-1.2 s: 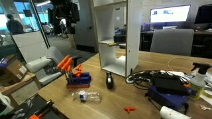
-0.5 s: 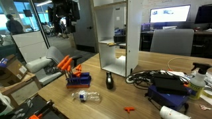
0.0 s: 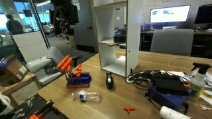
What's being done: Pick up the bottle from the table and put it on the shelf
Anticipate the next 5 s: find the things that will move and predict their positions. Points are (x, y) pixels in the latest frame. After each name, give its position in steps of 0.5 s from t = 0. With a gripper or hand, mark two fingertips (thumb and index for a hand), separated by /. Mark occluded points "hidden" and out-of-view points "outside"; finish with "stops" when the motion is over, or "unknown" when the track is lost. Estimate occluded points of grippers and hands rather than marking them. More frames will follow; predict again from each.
clear plastic water bottle: (86, 96) (86, 96) (86, 96) (86, 96) (86, 96) (86, 96) (86, 96) (86, 97) (87, 96) (90, 89) (94, 74)
gripper: (72, 35)/(59, 35) (65, 44)/(59, 41) (65, 56)/(66, 50) (70, 64)/(75, 57) (75, 80)/(81, 72) (80, 94)/(85, 84) (85, 98)/(89, 89) (86, 102)/(90, 93) (88, 100)/(89, 98) (92, 94)/(92, 93) (98, 80)/(98, 80)

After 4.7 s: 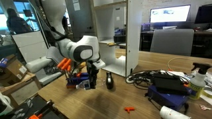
clear plastic water bottle: (92, 84) (95, 65) (91, 44) (90, 33) (94, 30) (97, 33) (100, 34) (104, 33) (108, 34) (109, 36) (110, 37)
hand on the left: outside outside outside outside outside (2, 20)/(1, 23) (10, 20)/(7, 23) (13, 21)/(11, 24) (20, 25)/(17, 29) (22, 25)/(19, 29) (24, 24)/(20, 28)
hand (upper) on the right: outside (208, 9)/(206, 12) (199, 10)/(197, 12) (195, 10)/(193, 12) (193, 10)/(192, 12) (194, 11)/(193, 13) (195, 12)/(194, 14) outside outside (191, 15)/(189, 16) (186, 15)/(183, 16)
hand (lower) on the right: outside outside (206, 21)/(205, 24) (199, 21)/(197, 23) (195, 20)/(194, 23) (193, 21)/(192, 24) (191, 21)/(190, 24) (191, 22)/(189, 24) (189, 22)/(188, 25) (185, 22)/(184, 25) (181, 22)/(180, 24)
gripper: (94, 88)/(94, 88) (100, 70)/(100, 70) (96, 49)/(96, 49) (95, 38)/(95, 38) (98, 34)/(98, 34) (101, 36)/(101, 36) (103, 36)/(103, 36) (107, 34)/(107, 34) (111, 34)/(111, 34) (113, 37)/(113, 36) (114, 38)/(111, 34)

